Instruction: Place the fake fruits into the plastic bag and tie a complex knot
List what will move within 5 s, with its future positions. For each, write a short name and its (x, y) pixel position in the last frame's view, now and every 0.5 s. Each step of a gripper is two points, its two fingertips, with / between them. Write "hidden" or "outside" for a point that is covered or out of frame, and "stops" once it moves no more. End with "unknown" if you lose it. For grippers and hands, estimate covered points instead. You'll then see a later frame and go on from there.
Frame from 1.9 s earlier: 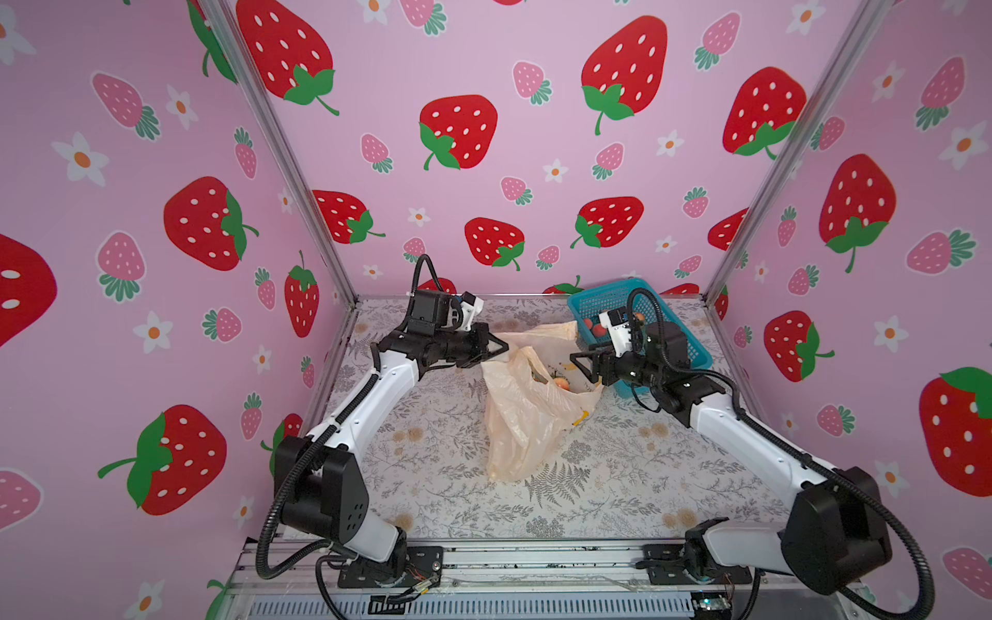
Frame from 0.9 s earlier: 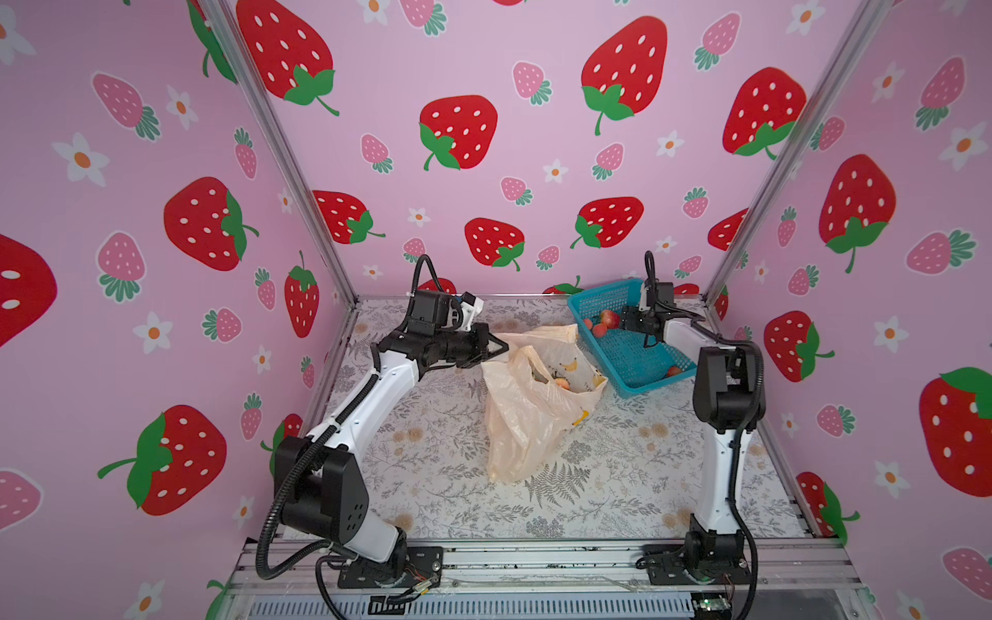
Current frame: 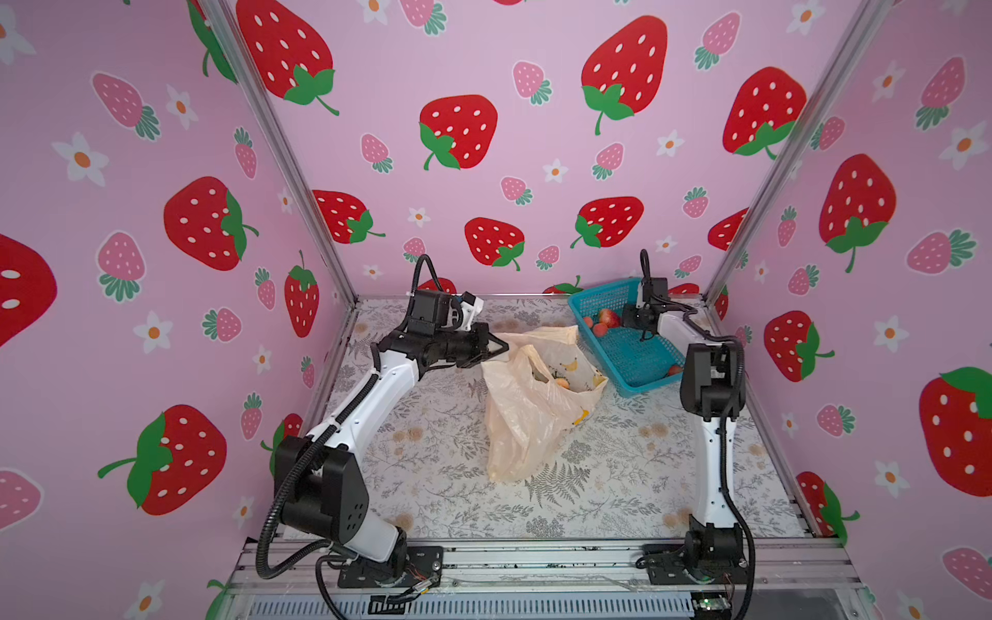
red-orange fake fruit: (634, 319) (637, 304) (591, 358) (562, 365) (547, 381) stops
robot's right gripper: (625, 316)/(643, 320) (627, 306)/(646, 310) (585, 364)/(600, 361) (556, 368)/(571, 365) (537, 386)/(552, 382) (539, 383)/(560, 378) (556, 367)/(579, 361) (611, 346)/(638, 344) (616, 327)/(643, 320) (609, 326)/(630, 315) (603, 319)/(622, 310)

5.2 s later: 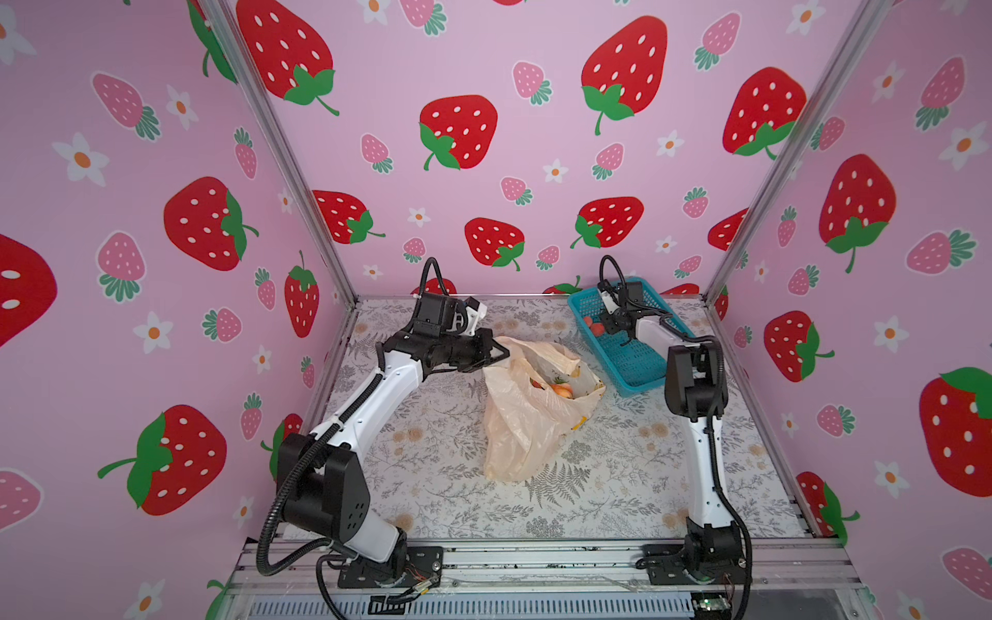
red-yellow fake fruit with green leaf: (609, 318) (623, 320) (611, 350) (573, 371) (555, 372) (552, 376) (552, 375) (556, 381) stops
robot's right gripper: (603, 318)/(619, 310) (610, 321)/(627, 315) (598, 359)/(615, 355) (559, 376)/(571, 370) (543, 374)/(557, 371) (544, 369)/(562, 366) (548, 371)/(565, 366) (589, 360)/(605, 354) (602, 324)/(620, 328) (591, 327)/(608, 330) (595, 326)/(605, 328)

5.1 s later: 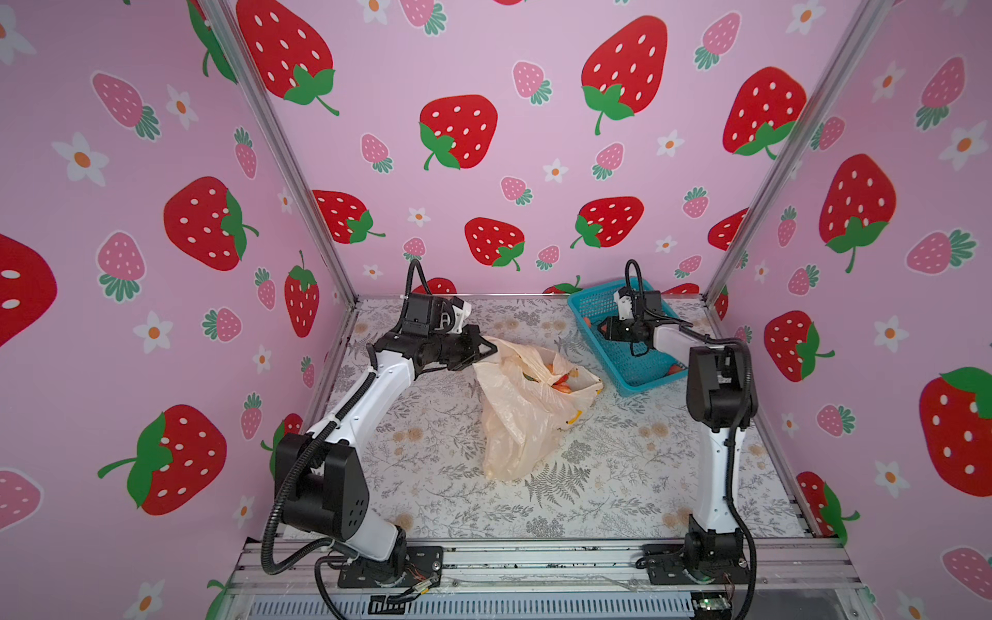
banana-print plastic bag: (530, 406) (532, 406) (532, 406) (532, 405) (533, 405) (533, 406) (532, 408) (532, 408) (531, 404) (527, 399) (520, 386)
red-orange fake fruit: hidden hidden hidden hidden hidden hidden hidden hidden (573, 396) (571, 426) (563, 423)
red-yellow fake fruit with green leaf: (558, 383) (559, 384) (560, 386) (558, 387) (560, 388) (561, 388) (561, 388) (563, 386) (561, 391) (563, 411) (558, 406)
small red fake fruit: (605, 330) (621, 348) (588, 382) (555, 374) (550, 376) (549, 378) (550, 379) (554, 379) (557, 380) (560, 401) (555, 395)
robot's left gripper: (496, 348)/(496, 348) (500, 349)/(500, 349) (501, 349)/(501, 349) (503, 350)/(503, 350) (503, 350)/(503, 350) (503, 350)/(503, 350) (503, 350)/(503, 350) (503, 351)/(503, 351) (500, 353)/(500, 353) (512, 329)/(513, 329) (450, 319)/(480, 314)
robot's right gripper: (600, 327)/(609, 328) (611, 343)/(620, 343) (579, 384)/(588, 381) (546, 369)/(554, 368) (539, 370)/(556, 367) (572, 371)/(590, 365) (567, 376)/(586, 357) (554, 374)/(563, 363) (564, 370)/(564, 370) (565, 387)/(565, 387) (568, 369)/(568, 369)

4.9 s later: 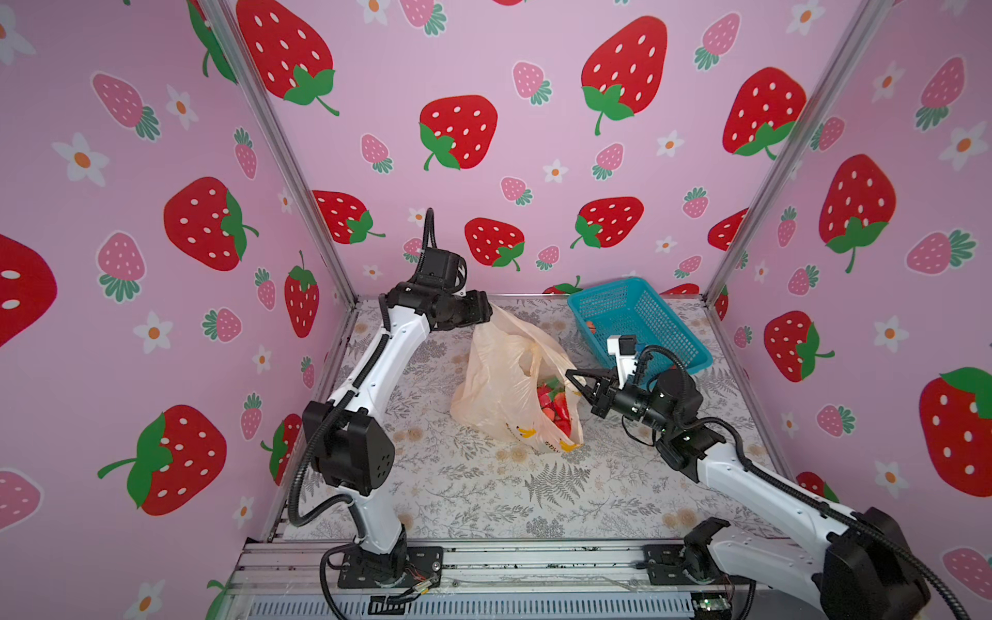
banana-print plastic bag: (519, 383) (524, 395) (526, 394) (527, 395) (529, 395) (531, 391) (539, 360) (550, 366) (558, 374) stops
small red fake fruit: (553, 395) (561, 392) (563, 393) (565, 394) (567, 395) (566, 392) (561, 374) hidden hidden hidden hidden
robot's left gripper: (466, 315)/(490, 310) (436, 344)/(470, 344) (530, 376)/(556, 389) (525, 385)/(548, 395) (527, 394)/(539, 401) (535, 393)/(536, 393) (503, 338)/(503, 338) (479, 345)/(479, 345) (483, 352)/(498, 356) (486, 327)/(510, 335) (488, 303)/(519, 314)
robot's right gripper: (568, 371)/(568, 371) (571, 362)/(571, 362) (584, 349)/(584, 349) (593, 343)/(593, 343) (593, 342)/(593, 342) (593, 342)/(593, 342) (628, 307)/(628, 307) (637, 290)/(637, 290) (623, 289)/(623, 289) (618, 298)/(618, 298) (615, 301)/(615, 301)

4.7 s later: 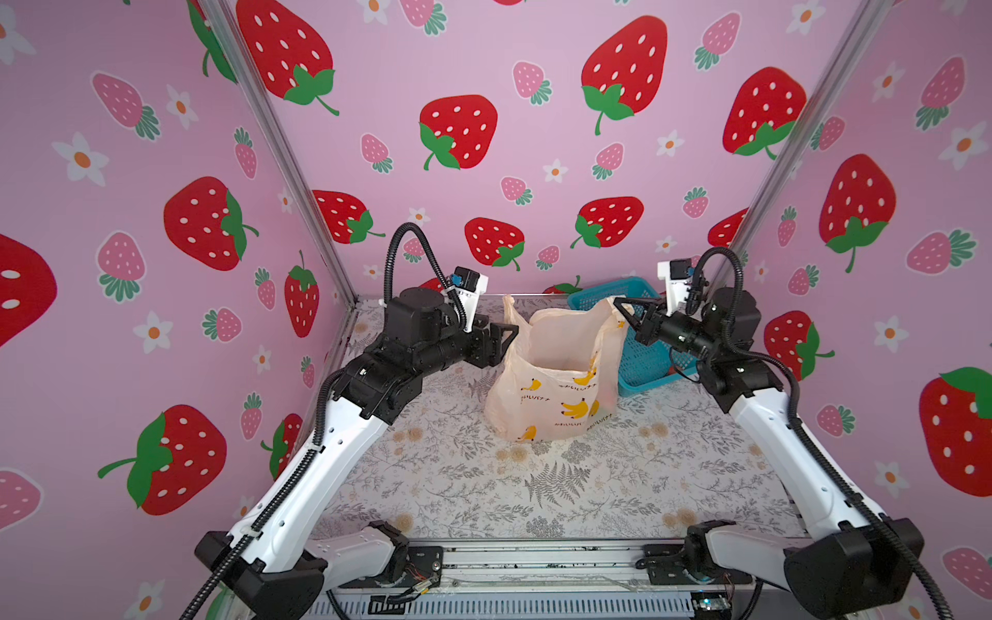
banana-print plastic bag: (555, 374) (555, 374) (556, 374) (558, 374) (560, 374) (560, 376) (560, 377) (560, 377) (557, 388) (560, 397) (562, 397)
robot's left gripper: (490, 319)/(517, 329) (487, 294)/(520, 305) (507, 296)/(517, 299) (484, 290)/(484, 290) (487, 304)/(487, 304) (493, 306)/(493, 306) (496, 307)/(496, 307) (496, 308)/(496, 308) (496, 312)/(498, 311) (485, 320)/(506, 332) (514, 336)/(519, 340)
robot's right gripper: (616, 301)/(616, 301) (615, 301)/(615, 301) (615, 303)/(615, 303) (650, 292)/(650, 292) (650, 293)/(651, 293) (624, 269)/(654, 260) (522, 341)/(543, 306) (494, 365)/(500, 330) (488, 367)/(489, 363) (498, 379)/(498, 379) (502, 386)/(502, 386)

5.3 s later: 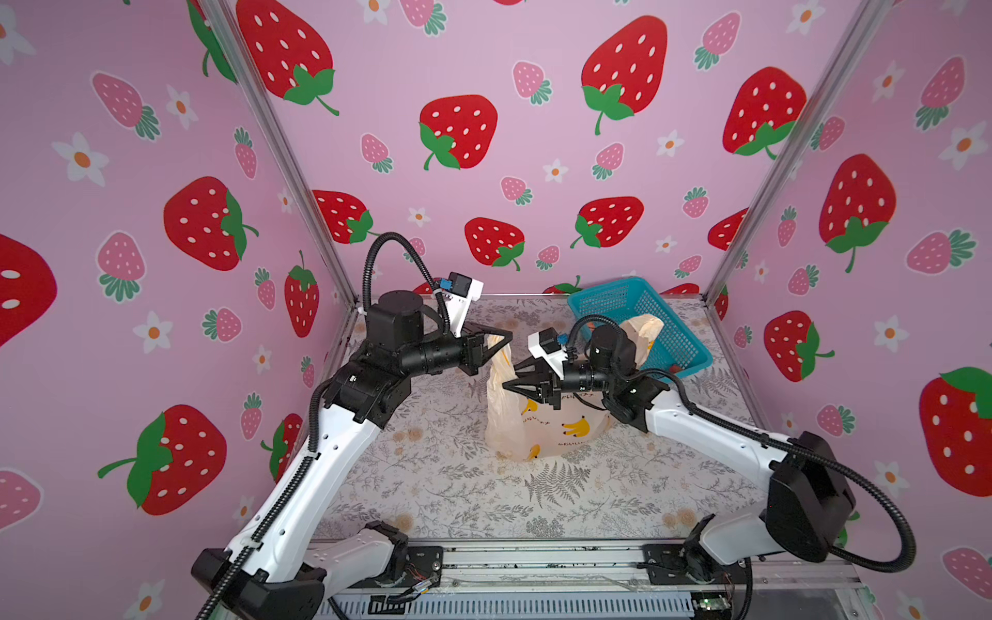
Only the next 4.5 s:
banana-print plastic bag: (561, 395) (560, 392) (559, 392) (554, 393) (552, 394) (549, 397) (545, 403) stops
robot's left gripper: (511, 335)/(511, 335) (499, 332)/(499, 332) (500, 331)/(500, 331) (499, 333)/(499, 333) (500, 330)/(500, 330) (499, 329)/(499, 329) (501, 327)/(501, 327) (499, 327)/(499, 327) stops
robot's right gripper: (504, 384)/(504, 374) (497, 388)/(514, 358) (477, 378)/(499, 357) (496, 382)/(510, 375) (483, 358)/(505, 347) (492, 384)/(509, 373) (479, 373)/(486, 353) (487, 399)/(488, 390) (472, 398)/(487, 377) (487, 381)/(501, 373)

